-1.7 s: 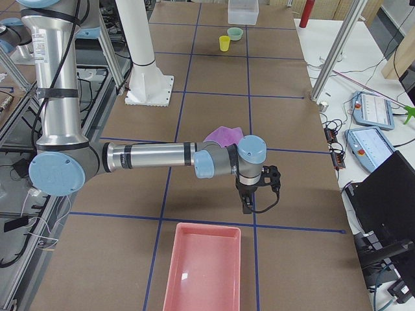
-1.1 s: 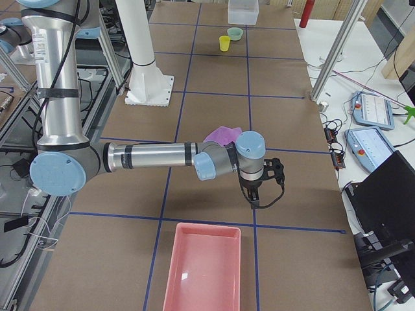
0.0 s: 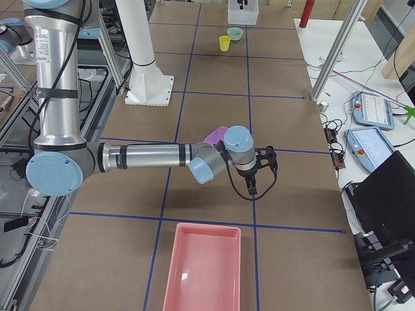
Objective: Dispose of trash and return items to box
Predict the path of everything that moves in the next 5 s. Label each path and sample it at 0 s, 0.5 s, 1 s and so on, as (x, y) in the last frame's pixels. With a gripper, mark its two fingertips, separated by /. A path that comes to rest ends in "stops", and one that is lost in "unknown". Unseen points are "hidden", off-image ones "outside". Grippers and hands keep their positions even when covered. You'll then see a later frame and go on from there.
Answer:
yellow cup: (224, 43) (224, 43) (224, 43) (224, 42) (224, 41) (231, 26) (239, 9) (243, 5) (246, 1) (247, 3) (248, 6)
robot's left gripper: (246, 6)/(241, 10) (234, 27)/(230, 31) (228, 35)/(225, 39) (225, 39)/(223, 40) (224, 39)/(224, 39) (232, 25)/(232, 25) (240, 4)/(240, 4) outside outside outside outside
robot's right gripper: (250, 172)/(254, 192) (248, 169)/(252, 189) (246, 171)/(249, 191) (246, 172)/(249, 192) (246, 172)/(249, 192) (250, 158)/(252, 178) (254, 141)/(254, 159) (252, 125)/(251, 142) (246, 118)/(245, 133) (236, 119)/(235, 132) (227, 114)/(226, 125)

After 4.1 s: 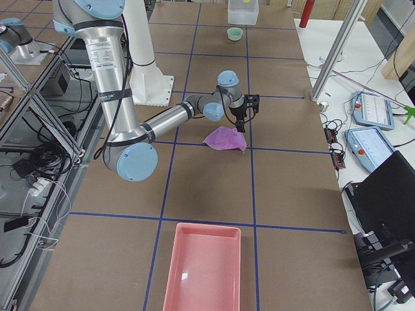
purple cloth: (226, 139) (226, 139) (225, 139) (225, 139) (224, 139) (237, 139) (237, 157) (231, 183) (225, 210) (216, 232) (208, 254)
robot's left gripper: outside outside outside outside outside outside outside/(256, 2) (258, 14)/(255, 19) (257, 17)/(255, 22) stops
robot's right gripper: (245, 118)/(243, 132) (235, 119)/(234, 131) (227, 115)/(226, 126) (228, 121)/(229, 132) (228, 133)/(228, 136) (237, 131)/(237, 131) (246, 138)/(246, 139) (242, 163)/(242, 164) (226, 200)/(226, 201) (207, 242)/(208, 243) (206, 238)/(210, 257)

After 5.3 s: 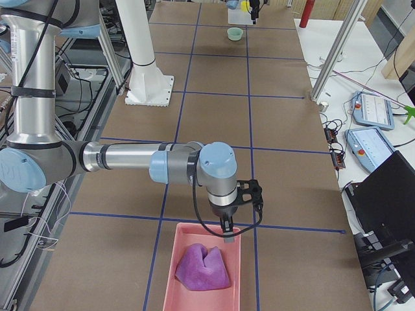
pale green bowl: (235, 34) (235, 34) (235, 34) (235, 34) (237, 29) (240, 25) (244, 13) (246, 2) (243, 3) (241, 4) (241, 8)
robot's left gripper: (256, 20)/(253, 26) (248, 25)/(245, 30) (242, 26)/(239, 30) (238, 31)/(235, 34) (237, 33)/(237, 33) (241, 24)/(241, 25) (248, 7)/(248, 7) outside outside stops
robot's right gripper: (226, 212)/(229, 238) (234, 193)/(238, 217) stops

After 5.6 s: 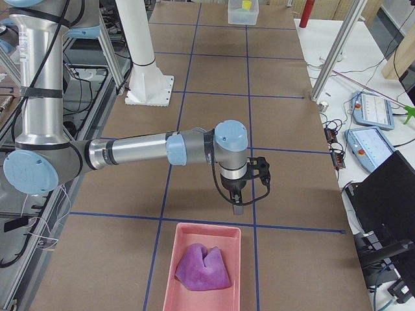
robot's right gripper: (233, 190)/(238, 212) (236, 171)/(238, 192) (235, 171)/(236, 191) (227, 190)/(229, 210) (216, 192)/(217, 212) (210, 196)/(210, 217) stops

